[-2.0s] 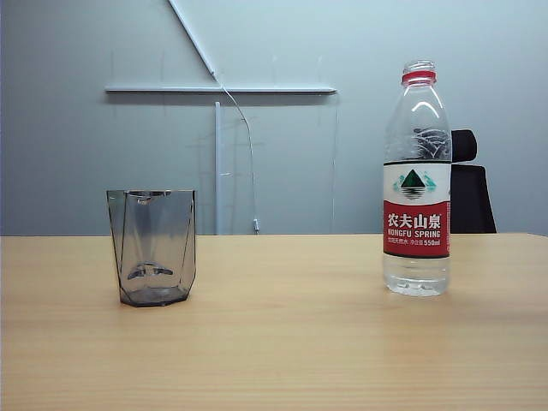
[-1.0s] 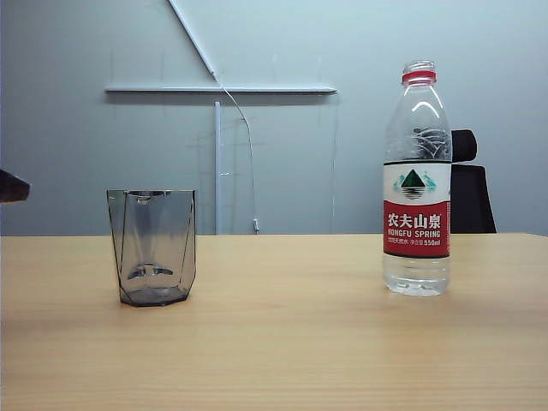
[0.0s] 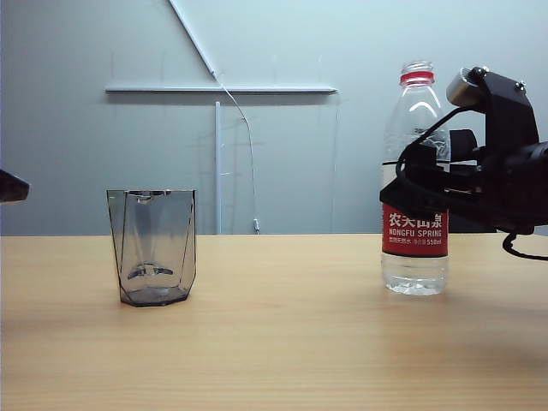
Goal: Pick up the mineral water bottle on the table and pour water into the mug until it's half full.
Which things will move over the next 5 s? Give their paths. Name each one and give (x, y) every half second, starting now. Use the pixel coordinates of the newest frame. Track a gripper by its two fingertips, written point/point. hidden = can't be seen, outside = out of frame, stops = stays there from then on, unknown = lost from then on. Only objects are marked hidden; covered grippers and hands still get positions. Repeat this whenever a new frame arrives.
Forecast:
clear water bottle with red label: (415, 180) (418, 180) (418, 179) (402, 164) (335, 142) (281, 133) (262, 159) (262, 168) (271, 166) (277, 167) (282, 165)
robot's left gripper: (37, 194)/(37, 194) (37, 191)/(37, 191) (35, 171)/(35, 171) (8, 174)/(8, 174) outside outside stops
robot's right gripper: (385, 200)/(444, 209) (380, 192)/(438, 202) (389, 193)/(428, 200) (385, 188)/(417, 191) (301, 170)/(325, 157) (270, 164)/(287, 141) (253, 193)/(262, 163) (270, 197)/(271, 163) (280, 191)/(279, 157) (287, 191)/(284, 157) (291, 190)/(286, 156)

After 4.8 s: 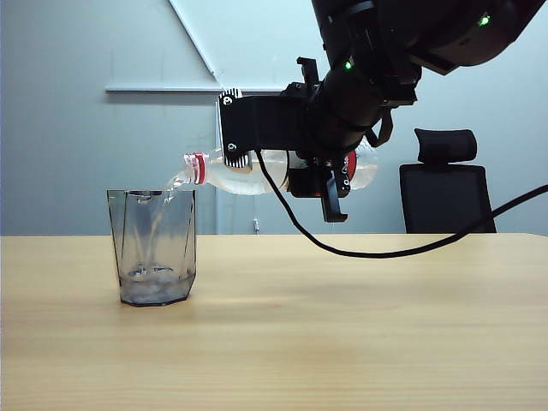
clear water bottle with red label: (282, 167) (282, 162) (281, 158) (280, 159) (268, 158) (263, 110) (315, 139) (371, 178) (394, 181) (400, 179) (402, 179)
robot's right gripper: (291, 190)/(287, 156) (293, 182)/(288, 147) (291, 180)/(286, 145) (290, 180)/(286, 145) (276, 187)/(278, 153) (255, 141)/(281, 120) (278, 139)/(310, 146) (346, 190)/(378, 196) (358, 191)/(404, 200) (363, 201)/(422, 214) (396, 186)/(459, 206)

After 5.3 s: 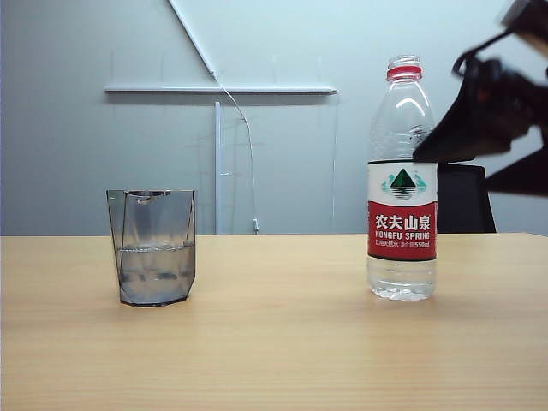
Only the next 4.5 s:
robot's right gripper: (415, 162)/(480, 190) (497, 96)/(498, 97) (520, 111)/(520, 111) (532, 112)/(532, 112) outside outside outside outside stops

